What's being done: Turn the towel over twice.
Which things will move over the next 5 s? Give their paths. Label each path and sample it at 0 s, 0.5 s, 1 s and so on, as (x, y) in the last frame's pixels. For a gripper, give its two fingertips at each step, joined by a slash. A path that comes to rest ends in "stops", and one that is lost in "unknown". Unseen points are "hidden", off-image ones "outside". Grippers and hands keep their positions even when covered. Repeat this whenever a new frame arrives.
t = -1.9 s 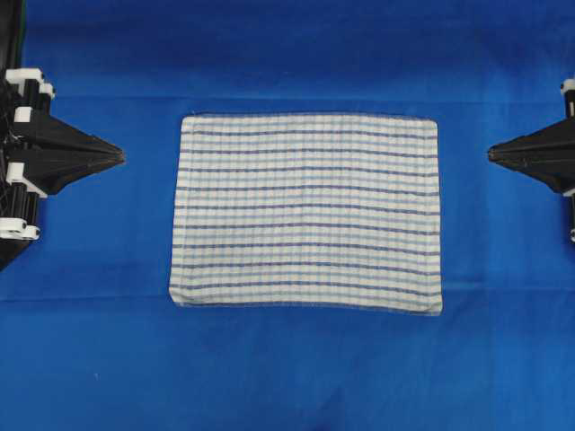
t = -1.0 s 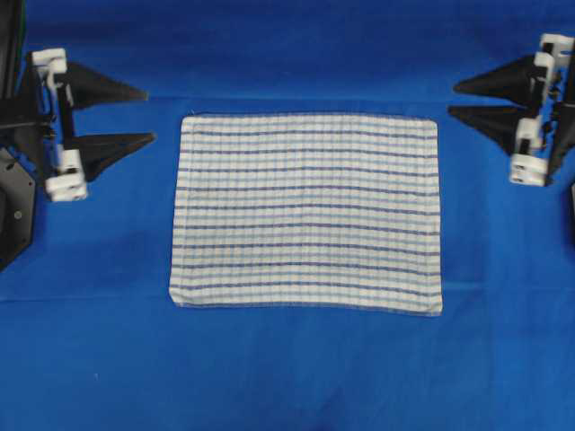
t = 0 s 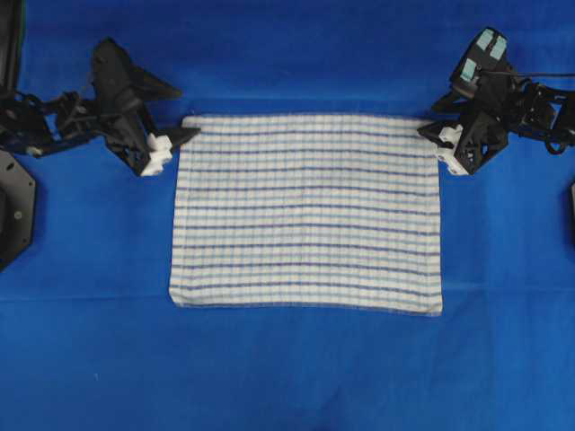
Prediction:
blue-striped white towel: (306, 212) (306, 209) (310, 195) (314, 130) (315, 45) (315, 8) (322, 39) (317, 101) (306, 166) (303, 184) (299, 201)
robot's left gripper: (179, 90)/(200, 132) (187, 98)/(203, 129) (193, 115)/(195, 119) (184, 35)/(187, 39) outside outside (177, 30)/(179, 35) (183, 169)/(184, 174) (173, 254)/(174, 259) (170, 292)/(170, 297) (171, 289)/(170, 302)
robot's right gripper: (415, 141)/(437, 104) (422, 130)/(439, 105) (426, 122)/(434, 110) (450, 36)/(462, 25) outside outside (469, 32)/(481, 18) (456, 165)/(464, 153) (445, 242)/(449, 228) (434, 287)/(436, 272) (429, 295)/(433, 268)

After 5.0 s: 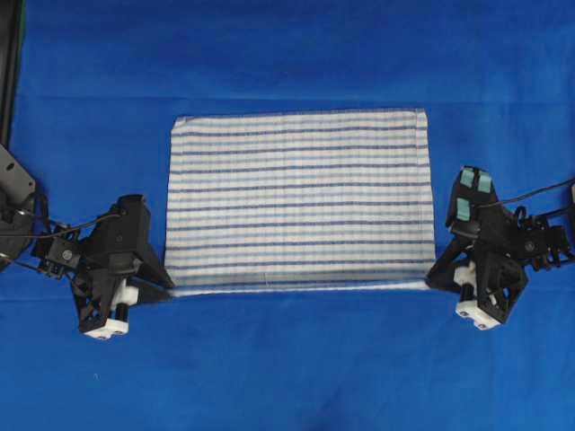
blue-striped white towel: (299, 201) (299, 204) (299, 206) (299, 208) (299, 208) (299, 208) (299, 208) (301, 205) (303, 125) (293, 32) (298, 25)
robot's left gripper: (171, 289)/(170, 302) (180, 240)/(173, 294) (152, 166)/(143, 230) (137, 135)/(135, 198) (169, 101)/(181, 153) (177, 97)/(194, 141) (183, 119)/(189, 135) (186, 124)/(188, 130) (175, 46)/(178, 53) outside outside
robot's right gripper: (429, 294)/(433, 268) (431, 283)/(429, 228) (479, 193)/(479, 127) (472, 173)/(478, 111) (439, 122)/(461, 77) (402, 133)/(422, 93) (411, 124)/(423, 100) (414, 118)/(421, 105) (435, 42)/(445, 28) outside outside

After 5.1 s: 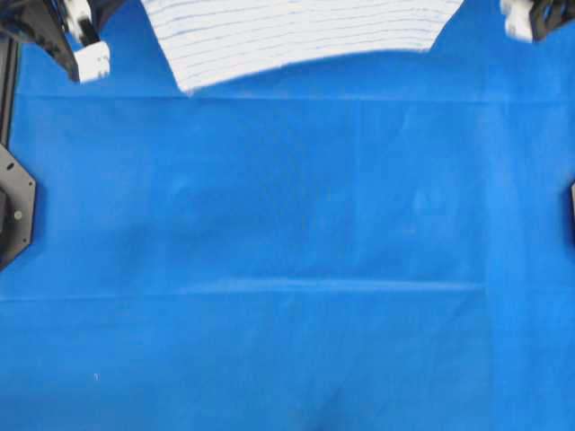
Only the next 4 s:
blue-striped white towel: (300, 23) (310, 108) (301, 169) (296, 200) (296, 209) stops
robot's left gripper: outside (174, 166)/(174, 173) (172, 258)/(171, 265) (164, 289)/(163, 295) (165, 280)/(160, 304) (174, 263)/(160, 314) (157, 158)/(150, 218) (147, 129)/(146, 188) (101, 127)/(99, 186)
robot's right gripper: outside (455, 152)/(464, 138) (436, 247)/(443, 233) (427, 284)/(434, 269) (418, 295)/(428, 270) (403, 280)/(418, 226) (452, 196)/(466, 127) (466, 160)/(483, 97) (504, 152)/(519, 91)

